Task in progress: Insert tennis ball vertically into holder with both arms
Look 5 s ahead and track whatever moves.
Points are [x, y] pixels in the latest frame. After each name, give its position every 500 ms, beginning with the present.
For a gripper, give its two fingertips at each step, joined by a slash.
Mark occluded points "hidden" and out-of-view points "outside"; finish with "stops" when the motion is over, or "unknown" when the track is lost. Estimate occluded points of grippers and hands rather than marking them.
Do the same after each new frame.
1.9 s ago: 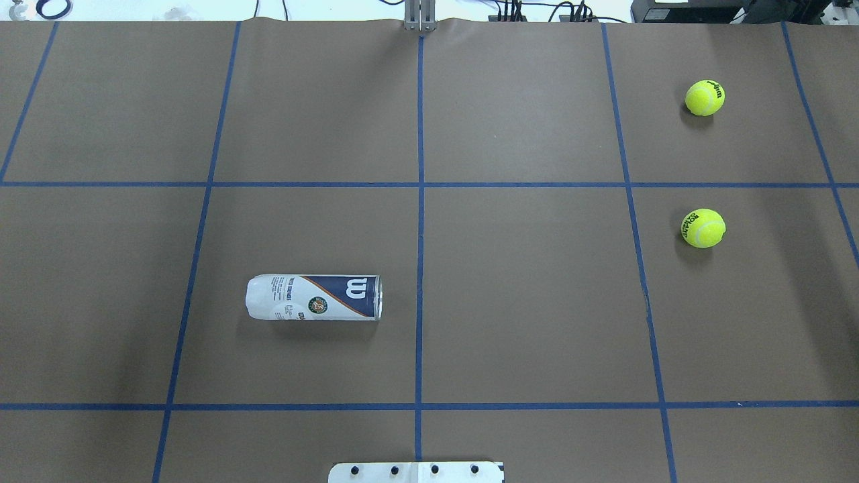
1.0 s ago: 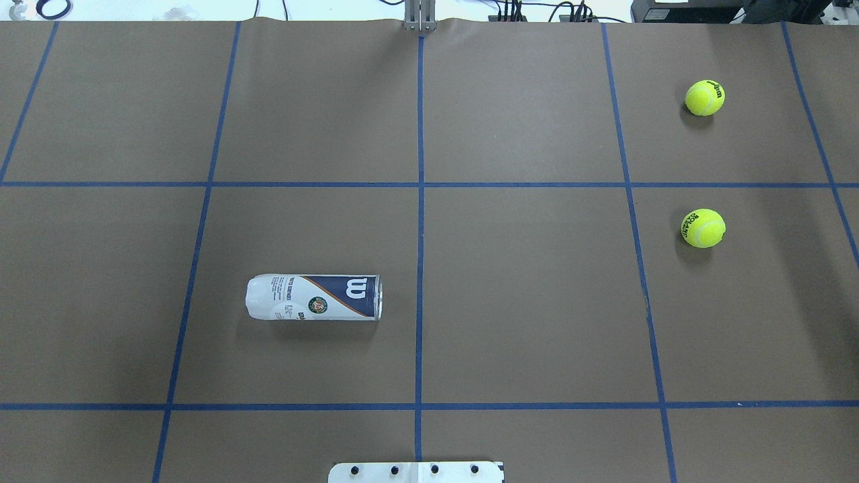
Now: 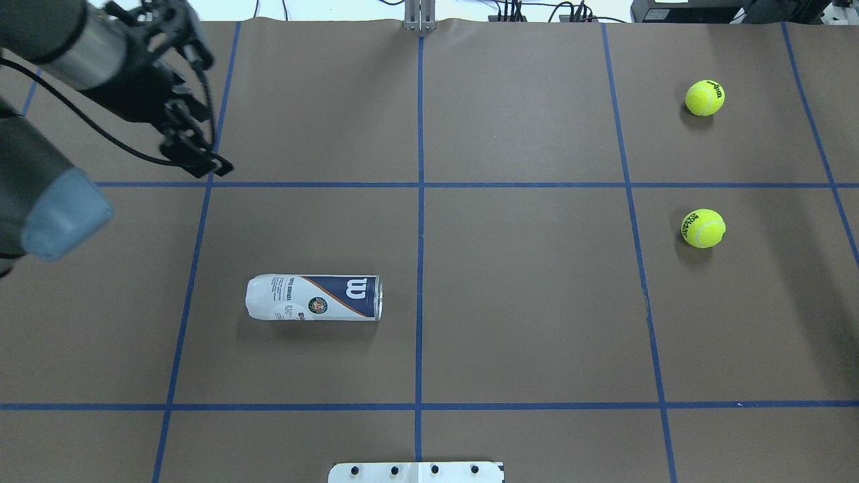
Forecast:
tennis ball can: [314, 298] [314, 298] [314, 298] [314, 298] [314, 298] [314, 298] [314, 298] [314, 297] [314, 290] [345, 259] [398, 214]
robot's left gripper: [209, 121]/[226, 171] [348, 177]/[361, 232] [373, 229]/[378, 285] [374, 253]/[376, 307] [372, 256]/[374, 309] [373, 263]/[374, 316] [375, 268]/[376, 319] [379, 270]/[380, 320] [380, 271]/[381, 313] [394, 236]/[399, 281] [436, 160]/[463, 205]

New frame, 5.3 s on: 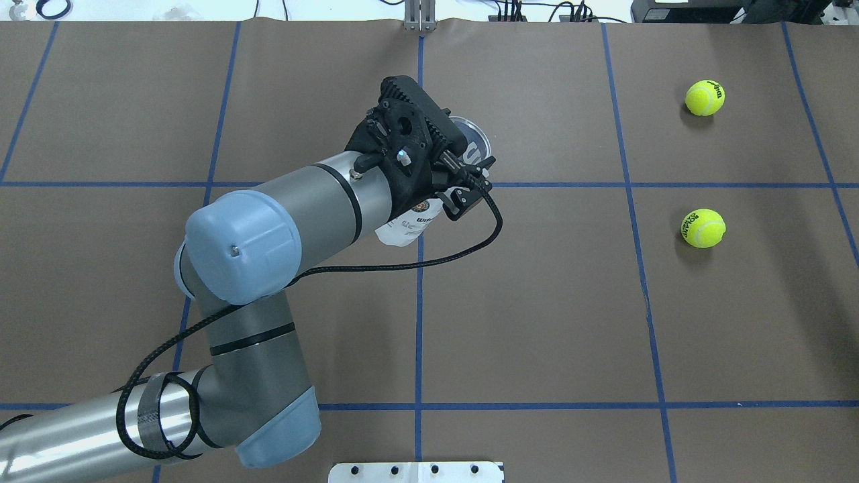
tennis ball can: [432, 185] [400, 177] [385, 186] [388, 193] [388, 197] [384, 199] stops
robot's left gripper: [445, 117]/[484, 159] [385, 115]/[426, 147] [362, 138]/[400, 165] [366, 147]/[403, 174] [366, 151]/[402, 178] [365, 152]/[402, 179] [362, 149]/[402, 180] [359, 146]/[404, 181] [355, 110]/[406, 148] [256, 146]/[305, 186] [266, 224]/[304, 256]

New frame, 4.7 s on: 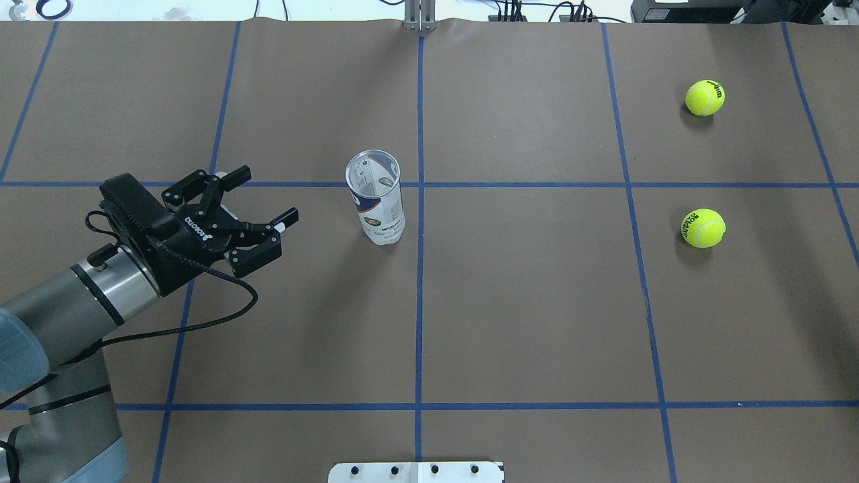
yellow tennis ball: [703, 228] [703, 228] [703, 228] [703, 228] [703, 228] [703, 228] [703, 228] [698, 220] [686, 200] [672, 181] [647, 160]
robot's left gripper: [255, 186]/[297, 223] [275, 235]/[313, 264] [296, 236]/[335, 263] [294, 237]/[332, 263] [289, 239]/[328, 264] [288, 239]/[326, 264] [287, 238]/[326, 264] [287, 238]/[326, 264] [290, 239]/[328, 264] [310, 232]/[349, 257] [325, 206]/[367, 231]
robot's right gripper: outside outside outside [763, 183]/[811, 183] [698, 208]/[744, 206] [682, 217]/[725, 213] [680, 222]/[724, 219] [675, 229]/[717, 225] [675, 226]/[706, 222] [647, 180]/[677, 178] [611, 147]/[642, 148]

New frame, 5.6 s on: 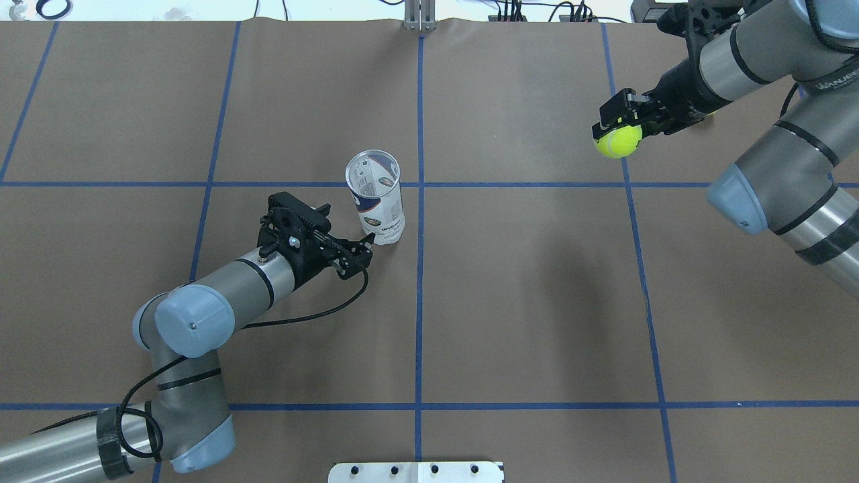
yellow tennis ball: [619, 137] [615, 137] [613, 138] [610, 140] [608, 141] [603, 141] [597, 143] [575, 138] [539, 131] [490, 140] [446, 155]
robot's left gripper: [332, 212]/[373, 239] [351, 220]/[392, 246] [351, 209]/[393, 234] [358, 208]/[400, 232] [365, 206]/[407, 230] [365, 205]/[407, 229] [370, 203]/[412, 227] [373, 200]/[415, 224] stops
robot's right gripper: [594, 135]/[625, 138] [591, 135]/[623, 138] [587, 138]/[619, 142] [587, 139]/[618, 143] [584, 139]/[616, 142] [581, 139]/[612, 142] [573, 141]/[605, 144] [560, 135]/[592, 140] [516, 127]/[550, 133] [458, 122]/[497, 129] [393, 157]/[435, 163]

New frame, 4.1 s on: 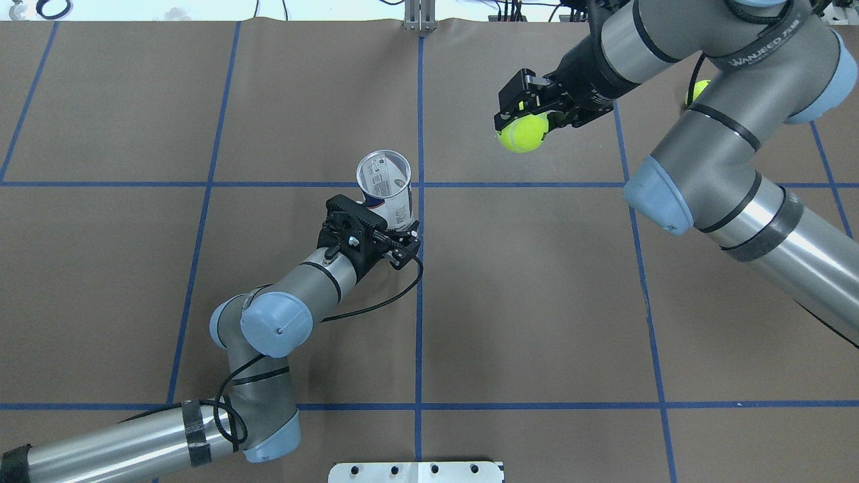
yellow tennis ball: [522, 129] [478, 144] [434, 159] [395, 171] [390, 164] [386, 163] [384, 164] [383, 162] [387, 173] [399, 208] [399, 206]
robot's right gripper: [499, 126]/[535, 132] [437, 126]/[478, 133] [384, 164]/[427, 170] [365, 162]/[409, 167] [362, 156]/[406, 160] [359, 158]/[403, 162] [359, 159]/[403, 163] [358, 157]/[401, 161] [355, 156]/[405, 161] [343, 147]/[404, 153] [389, 95]/[448, 103]

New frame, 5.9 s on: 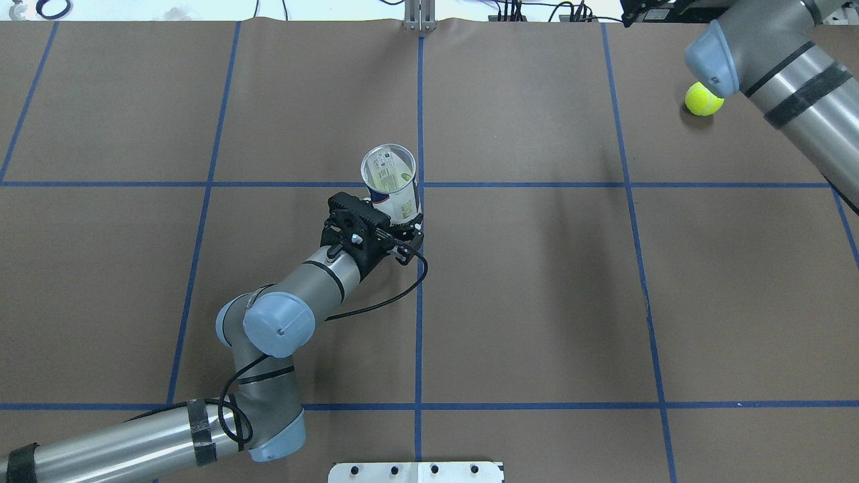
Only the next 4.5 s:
yellow tennis ball: [705, 98] [705, 98] [705, 98] [705, 98] [706, 98] [701, 86] [646, 32] [520, 24] [464, 63] [409, 102]
robot's right gripper: [629, 25]/[677, 13] [694, 59]/[734, 41] [700, 85]/[738, 65] [688, 92]/[725, 72] [685, 102]/[722, 82] [686, 96]/[712, 83] [640, 20]/[671, 14] [482, 17]/[521, 24] [379, 49]/[427, 58] [363, 92]/[410, 97]

